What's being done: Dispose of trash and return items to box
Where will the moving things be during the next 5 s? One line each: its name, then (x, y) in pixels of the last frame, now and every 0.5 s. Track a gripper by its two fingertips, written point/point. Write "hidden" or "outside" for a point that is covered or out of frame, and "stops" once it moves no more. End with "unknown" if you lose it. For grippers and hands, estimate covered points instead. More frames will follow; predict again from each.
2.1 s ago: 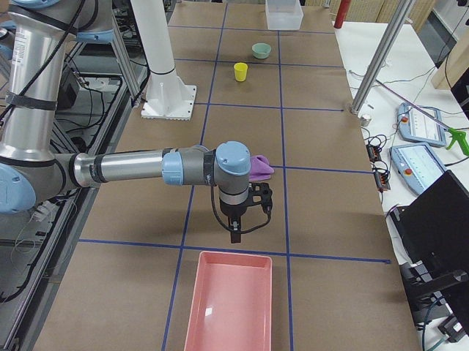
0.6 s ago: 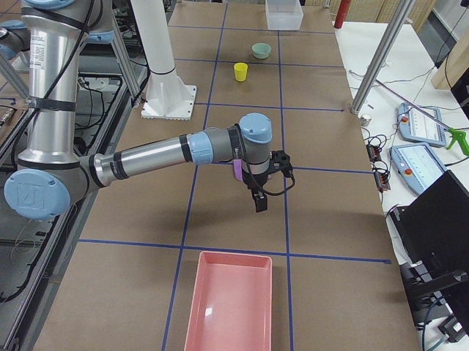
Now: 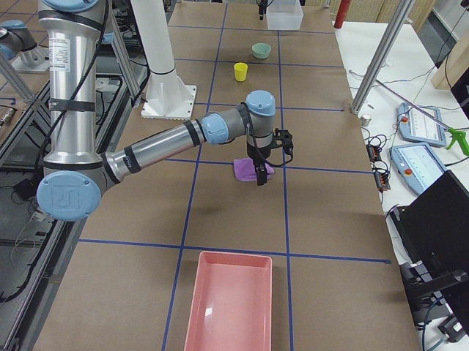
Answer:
pale green bowl: (262, 50) (261, 51) (261, 51) (261, 52) (269, 32) (276, 12) hidden (283, 10) (283, 12) (283, 14) (284, 16)
right gripper: (261, 20)/(262, 18) (261, 29)/(262, 28) (261, 38)/(262, 37) (262, 48)/(262, 46) (270, 28)/(270, 27) (277, 9)/(278, 8) outside (282, 8)/(283, 7) outside outside outside

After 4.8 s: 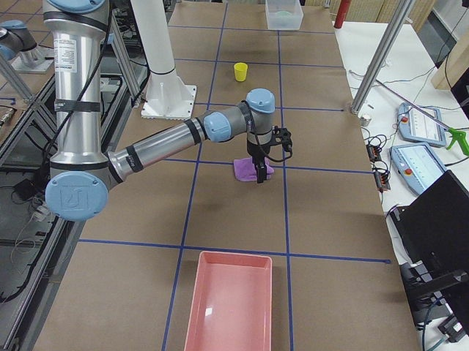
yellow cup: (240, 72) (240, 72) (240, 72) (240, 72) (240, 72) (242, 69) (247, 63) (259, 41) (271, 20) (281, 2) (279, 2)
right gripper: outside (267, 25)/(268, 23) (257, 39)/(258, 37) (245, 55)/(246, 53) (241, 65)/(241, 63) (243, 65)/(244, 63) (247, 58)/(247, 57) (259, 36)/(260, 35) outside outside outside

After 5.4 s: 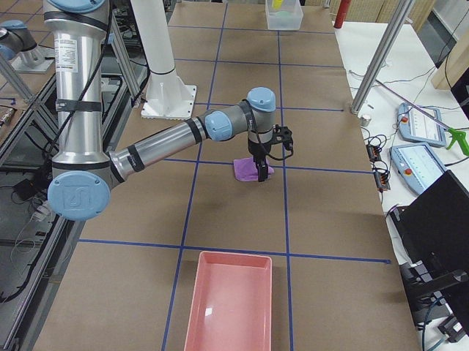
purple cloth: (253, 169) (253, 169) (253, 169) (253, 169) (253, 169) (253, 169) (253, 169) (253, 169) (253, 169) (253, 179) (252, 199)
left gripper: (263, 181)/(262, 179) (263, 181)/(263, 179) (264, 180)/(263, 178) (264, 178)/(264, 176) (265, 174)/(264, 171) (265, 167)/(264, 165) (259, 152)/(259, 150) (259, 156)/(259, 154) (260, 159)/(259, 158) (261, 171)/(260, 169) (263, 191)/(262, 189)

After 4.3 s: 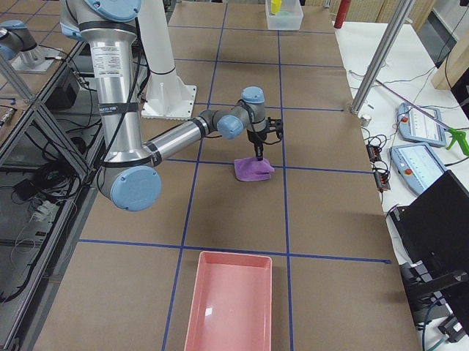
purple cloth: (253, 169) (252, 189) (251, 209) (251, 229) (241, 259) (231, 289) (227, 301) stops
left gripper: (260, 161)/(259, 159) (262, 181)/(261, 179) (264, 201)/(263, 199) (266, 221)/(265, 219) (259, 251)/(258, 248) (251, 282)/(250, 278) (246, 284)/(245, 280) (244, 266)/(243, 264) (242, 249)/(242, 247) (239, 245)/(239, 243) (236, 246)/(236, 243)

